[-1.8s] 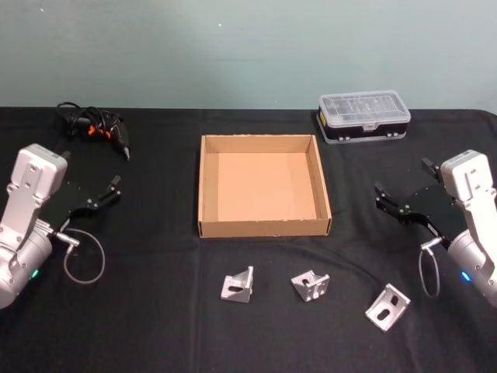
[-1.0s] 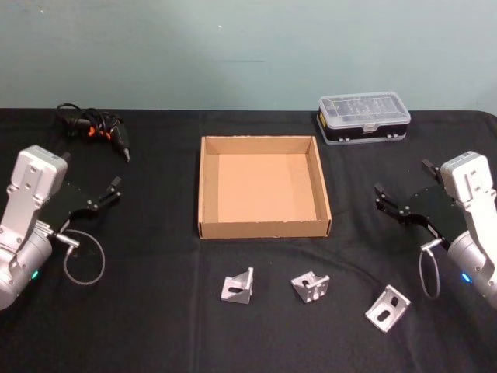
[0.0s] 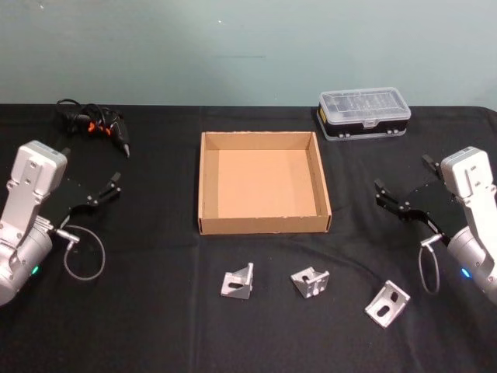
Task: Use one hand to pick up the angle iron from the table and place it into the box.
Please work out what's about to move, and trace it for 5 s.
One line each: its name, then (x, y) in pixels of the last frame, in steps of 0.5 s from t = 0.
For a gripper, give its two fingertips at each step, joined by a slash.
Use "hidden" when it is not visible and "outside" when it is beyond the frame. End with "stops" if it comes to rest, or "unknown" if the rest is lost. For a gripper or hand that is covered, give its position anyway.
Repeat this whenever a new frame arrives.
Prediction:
silver angle bracket: (388, 306) (388, 306) (388, 306) (388, 306) (388, 306) (388, 306) (388, 306) (388, 306) (384, 309) (382, 296) (363, 242)
robot's right gripper: (380, 185)/(424, 162) (379, 183)/(423, 160) (391, 177)/(436, 152) (381, 231)/(418, 204) (376, 288)/(408, 259) (377, 302)/(408, 272) (377, 305)/(408, 274) (384, 300)/(404, 280) (392, 294)/(398, 288) (394, 290)/(396, 287) (383, 227)/(386, 224)

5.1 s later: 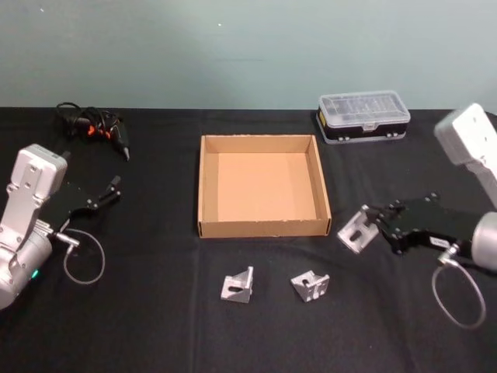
silver angle bracket: (359, 229) (322, 194) (306, 182) (297, 187) (297, 192) stops
robot's right gripper: (375, 216)/(378, 213) (334, 178)/(337, 175) (315, 165)/(318, 163) (303, 174)/(306, 171) (301, 177)/(303, 174) (299, 178)/(313, 164) (297, 175)/(326, 147) (306, 188)/(341, 160) (319, 255)/(351, 224) (309, 285)/(341, 253) (300, 294)/(332, 262)

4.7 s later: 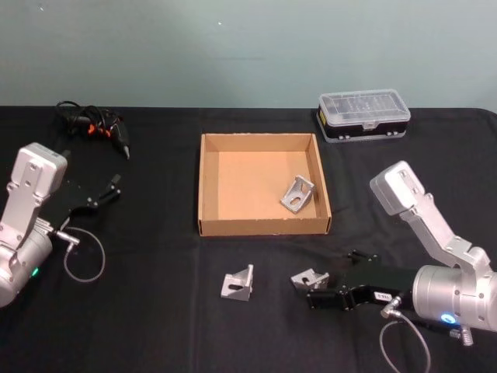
silver angle bracket: (311, 284) (311, 284) (311, 284) (311, 284) (309, 286) (302, 258) (292, 221) (280, 190) (260, 183) (263, 191) (267, 199)
robot's right gripper: (304, 290)/(336, 259) (301, 296)/(333, 264) (301, 295)/(333, 264) (300, 295)/(331, 264) (304, 288)/(323, 269) (304, 287)/(319, 272) (308, 245)/(324, 228) (276, 193)/(292, 177) (254, 186)/(269, 171) (258, 192)/(273, 179) (264, 198)/(279, 184)

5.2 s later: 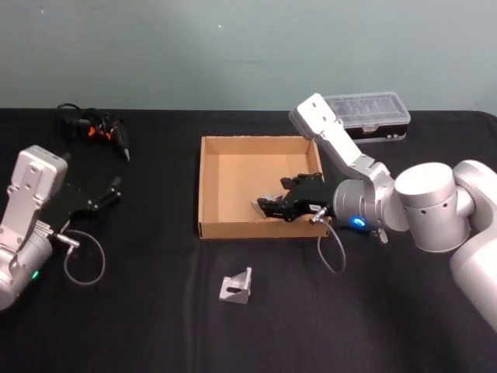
silver angle bracket: (238, 285) (238, 285) (238, 285) (238, 285) (238, 285) (238, 285) (238, 285) (238, 285) (238, 285) (237, 285) (238, 273)
robot's right gripper: (263, 200)/(283, 182) (265, 193)/(297, 163) (288, 178)/(321, 145) (291, 211)/(315, 167) (274, 280)/(288, 230) (264, 294)/(277, 245) (250, 304)/(263, 256) (242, 307)/(254, 260) (236, 307)/(249, 260) (234, 304)/(248, 258) (236, 291)/(244, 265)

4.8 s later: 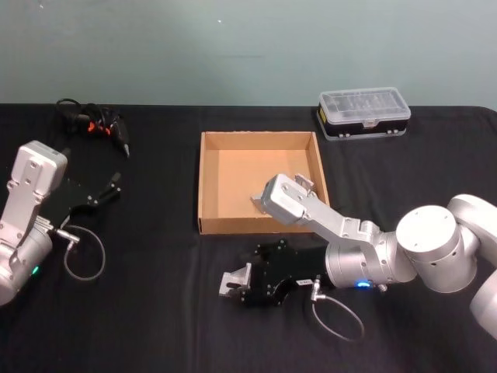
silver angle bracket: (237, 284) (240, 256) (244, 228) (247, 180) (236, 182) (230, 192) (231, 199) (233, 206) stops
robot's right gripper: (235, 296)/(245, 261) (238, 289)/(244, 268) (244, 242)/(252, 221) (245, 188)/(257, 170) (231, 185)/(243, 169) (227, 194)/(237, 179) (229, 202)/(239, 187) (229, 204)/(247, 178) (236, 179)/(264, 145) (292, 150)/(330, 118) (330, 158)/(371, 129)

